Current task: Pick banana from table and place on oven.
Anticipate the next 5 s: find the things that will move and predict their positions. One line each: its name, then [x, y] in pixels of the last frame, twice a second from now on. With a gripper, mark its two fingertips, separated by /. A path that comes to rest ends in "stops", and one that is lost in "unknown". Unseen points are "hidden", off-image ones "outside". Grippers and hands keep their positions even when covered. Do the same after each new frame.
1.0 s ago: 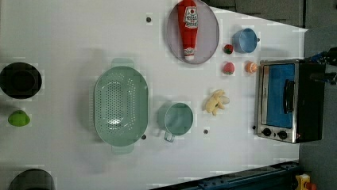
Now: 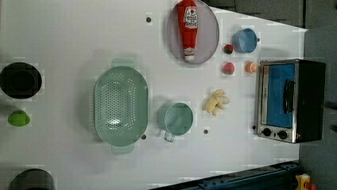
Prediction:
peeled toy banana: [216, 102] [216, 102] [216, 102] [216, 102] [216, 102] [219, 96] [239, 89] [296, 87] [329, 87] [330, 91] [332, 95]
black robot gripper: [324, 104]/[335, 125] [253, 97]/[267, 116] [231, 91]/[245, 107] [212, 95]/[226, 109] [207, 101]/[218, 114] [211, 99]/[219, 106] [230, 93]/[238, 100] [287, 90]/[297, 100] [318, 89]/[329, 100] [320, 92]/[331, 101] [323, 97]/[333, 105]

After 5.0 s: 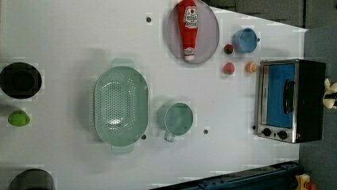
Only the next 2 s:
peeled toy banana: [332, 96] [324, 104] [313, 108] stops
black robot gripper: [323, 97]/[333, 105] [322, 101]/[330, 110] [326, 94]/[333, 108] [330, 92]/[335, 107] outside

